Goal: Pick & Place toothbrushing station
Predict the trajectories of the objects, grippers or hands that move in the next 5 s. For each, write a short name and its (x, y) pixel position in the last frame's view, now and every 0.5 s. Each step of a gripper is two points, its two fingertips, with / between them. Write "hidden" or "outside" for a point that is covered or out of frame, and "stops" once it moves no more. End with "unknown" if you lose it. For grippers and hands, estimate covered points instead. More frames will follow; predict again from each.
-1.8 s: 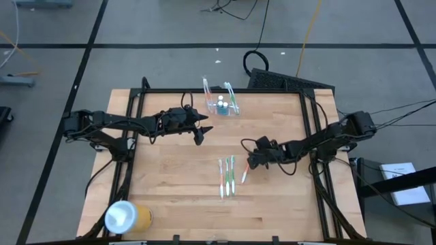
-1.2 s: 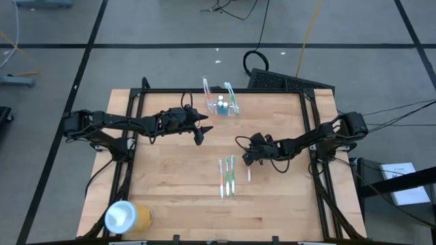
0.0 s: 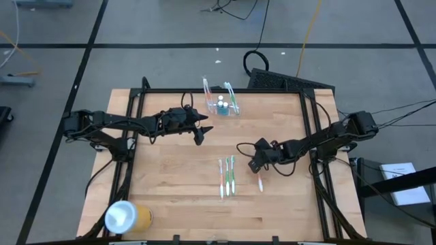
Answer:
orange and white toothbrush: (258, 173) (258, 173) (267, 169) (257, 159) (247, 148) (238, 142) (238, 143) (238, 143) (229, 132) (211, 92) (210, 93)
robot's left gripper: (209, 117)/(213, 127) (209, 117)/(213, 127) (209, 117)/(213, 127) (209, 117)/(213, 127) (217, 119)/(219, 130) (224, 128)/(225, 141) (238, 129)/(239, 143) (238, 133)/(239, 138) (232, 127)/(232, 128) (213, 85)/(213, 85) (210, 82)/(210, 82)
robot's right gripper: (252, 159)/(256, 155) (254, 161)/(257, 158) (253, 160)/(255, 158) (237, 153)/(238, 151) (231, 137)/(232, 134) (232, 135)/(233, 132) (232, 135)/(232, 133) (231, 136)/(232, 133) (238, 134)/(240, 128) (248, 134)/(250, 126) (248, 132)/(250, 125)

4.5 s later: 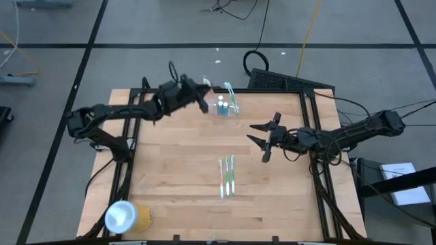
robot's left gripper: (213, 85)/(213, 85) (210, 82)/(210, 82) (211, 87)/(211, 87) (211, 90)/(211, 90) (208, 89)/(214, 92) (216, 90)/(220, 96) (216, 95)/(217, 103) stops
robot's right gripper: (248, 134)/(250, 126) (248, 132)/(250, 125) (249, 132)/(251, 125) (249, 132)/(251, 125) (249, 132)/(251, 125) (248, 134)/(251, 126) (232, 152)/(233, 144) (230, 161)/(234, 155) stops

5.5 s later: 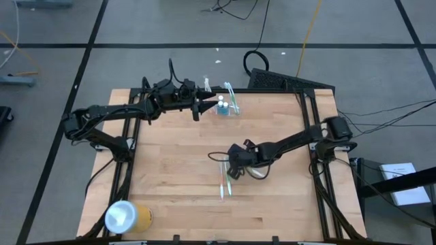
green and white toothbrush: (247, 167) (247, 151) (247, 128) (245, 111) (242, 94) (235, 92) (234, 97) stops
robot's right gripper: (231, 160)/(232, 158) (231, 144)/(232, 142) (236, 121)/(237, 120) (239, 97)/(240, 95) (235, 83)/(236, 81) (228, 80)/(230, 79) (226, 86)/(227, 85) (226, 89)/(229, 87) (226, 90)/(230, 86) (225, 155)/(225, 148) (227, 178)/(227, 169)

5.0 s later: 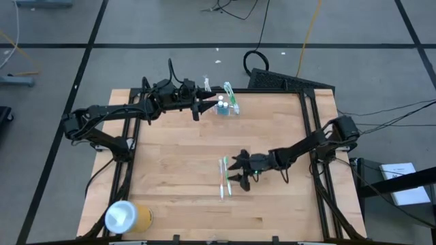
green and white toothbrush: (228, 176) (230, 176) (233, 175) (234, 175) (233, 175) (232, 176) (232, 176) (233, 170) (237, 161) (239, 146) (236, 112)
robot's right gripper: (227, 178)/(227, 169) (223, 188)/(224, 181) (235, 185)/(237, 178) (233, 164)/(237, 157) (227, 167)/(232, 160) (225, 167)/(229, 160) (224, 166)/(228, 160) (226, 163)/(228, 161) (225, 157)/(225, 156) (227, 137)/(227, 137) (230, 92)/(230, 92)

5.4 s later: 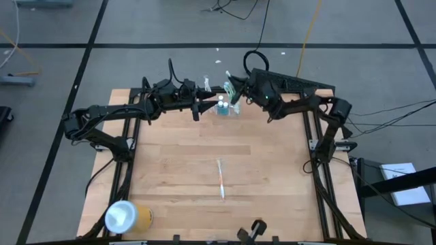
green and white toothbrush: (234, 85) (231, 91) (230, 97) stops
robot's left gripper: (216, 94)/(217, 101) (216, 94)/(217, 101) (216, 94)/(217, 101) (216, 94)/(217, 101) (216, 94)/(217, 101) (216, 93)/(217, 101) (217, 100)/(218, 107) (216, 154)/(215, 164) (219, 171)/(223, 179) (216, 157)/(222, 164) (217, 160)/(223, 168)
robot's right gripper: (229, 76)/(229, 76) (227, 80)/(227, 80) (225, 85)/(225, 85) (222, 85)/(226, 81) (233, 114)/(234, 108) (256, 141)/(254, 134) (267, 140)/(265, 134) (267, 141)/(265, 134) (267, 141)/(265, 134) (264, 144)/(262, 139) (264, 146)/(263, 141)

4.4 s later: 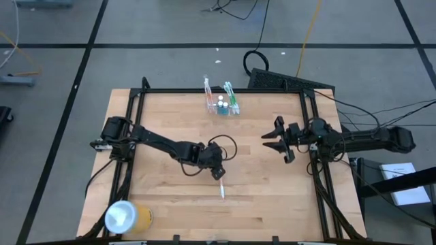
orange and white toothbrush: (221, 179) (218, 177) (215, 174) (212, 159) (210, 124) (208, 89) (210, 84) (212, 87) (213, 90) (214, 93) (215, 95)
robot's left gripper: (216, 158)/(222, 165) (217, 160)/(223, 167) (218, 161)/(223, 168) (223, 163)/(223, 164) (225, 123)/(225, 123) (216, 80)/(216, 80) (207, 73)/(207, 73) (214, 78)/(214, 78) (215, 81)/(215, 81) (216, 84)/(217, 85) (211, 80)/(217, 87)

